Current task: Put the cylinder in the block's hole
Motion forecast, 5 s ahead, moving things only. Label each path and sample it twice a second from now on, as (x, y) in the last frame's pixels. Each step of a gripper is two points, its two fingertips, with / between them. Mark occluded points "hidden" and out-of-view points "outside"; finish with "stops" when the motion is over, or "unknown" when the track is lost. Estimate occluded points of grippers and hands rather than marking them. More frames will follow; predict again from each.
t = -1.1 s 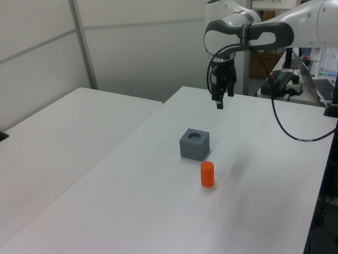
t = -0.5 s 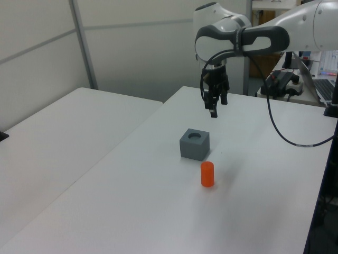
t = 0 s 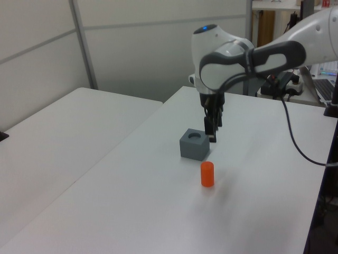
orange cylinder: (207, 174) (207, 174) (206, 173) (203, 165) (197, 117) (196, 123) (194, 126) (194, 129) (194, 132) stops
gripper: (219, 127)/(213, 142) (213, 151)/(210, 167) (208, 164)/(207, 179) (203, 161)/(201, 170) (202, 109)/(196, 116) (199, 119)/(194, 125) (197, 120)/(192, 127) (198, 124)/(193, 130) (200, 124)/(194, 133) (206, 104)/(197, 116) (213, 99)/(204, 111)

